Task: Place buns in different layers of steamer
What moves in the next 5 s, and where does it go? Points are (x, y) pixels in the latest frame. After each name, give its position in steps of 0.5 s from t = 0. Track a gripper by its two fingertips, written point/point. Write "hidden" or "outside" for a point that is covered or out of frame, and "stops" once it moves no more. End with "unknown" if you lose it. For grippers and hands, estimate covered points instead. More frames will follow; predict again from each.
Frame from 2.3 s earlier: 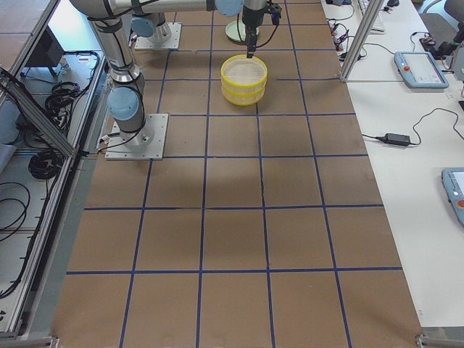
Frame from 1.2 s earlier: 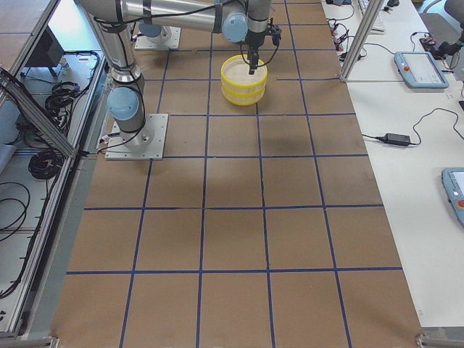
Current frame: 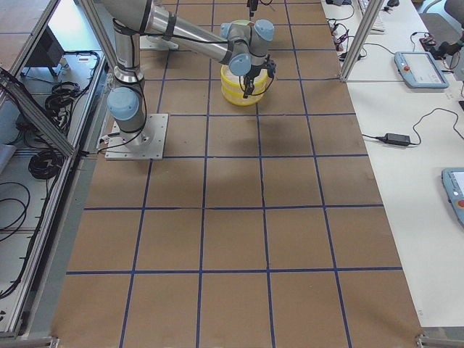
yellow steamer layer with white liner: (244, 74) (244, 75) (246, 74) (250, 71) (252, 70) (253, 70) (254, 70) (253, 70) (252, 69) (249, 68) (247, 67)
robot's left gripper: (248, 7)/(250, 15) (247, 13)/(252, 21) (247, 22)/(256, 29) (242, 29)/(250, 35) (245, 30)/(248, 33) (249, 27)/(250, 28) (251, 42)/(252, 42) (244, 67)/(245, 68) (241, 66)/(248, 70) (241, 62)/(251, 68) (251, 43)/(262, 49)
robot's right gripper: (244, 88)/(245, 98) (245, 92)/(245, 93) (247, 86)/(248, 88) (252, 83)/(252, 85) (253, 83)/(253, 85) (255, 83)/(255, 85) (254, 84)/(255, 85) (254, 83)/(254, 85) (253, 83)/(253, 84) (253, 83)/(253, 84) (249, 81)/(249, 82)

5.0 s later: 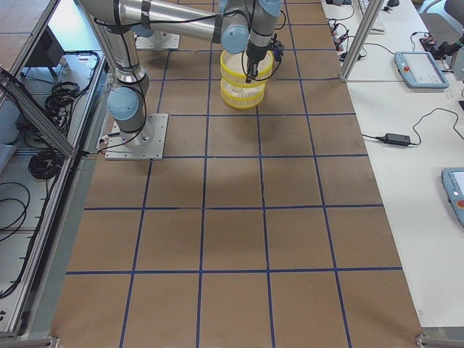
yellow steamer layer with white liner: (246, 67) (243, 69) (240, 71) (240, 73) (243, 75) stops
robot's left gripper: (252, 40)/(263, 46) (254, 17)/(264, 25) (248, 17)/(257, 25) (245, 23)/(253, 30) (247, 26)/(251, 28) (249, 25)/(250, 26) (249, 24)/(250, 25) (249, 13)/(249, 14) (245, 1)/(246, 2) stops
robot's right gripper: (248, 81)/(248, 82) (243, 84)/(243, 85) (240, 85)/(240, 87) (240, 86)/(240, 88) (244, 88)/(244, 89) (248, 89)/(248, 91) (245, 92)/(245, 93) stops

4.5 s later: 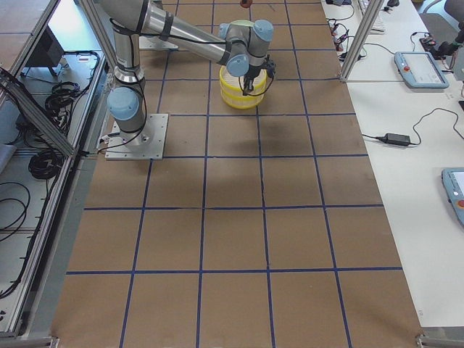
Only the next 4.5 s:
brown bun: (246, 3) hidden hidden hidden hidden (242, 66) (243, 72) stops
robot's left gripper: (243, 2)/(243, 3) (242, 3)/(243, 4) (243, 11)/(244, 11) (246, 41)/(247, 42) (243, 58)/(244, 59) (239, 53)/(248, 59) (242, 42)/(251, 49) (243, 4)/(248, 14) outside outside
robot's right gripper: (244, 93)/(245, 95) (245, 91)/(245, 96) (246, 75)/(247, 89) (245, 56)/(244, 71) (248, 51)/(248, 66) (248, 51)/(248, 65) (250, 50)/(249, 65) stops

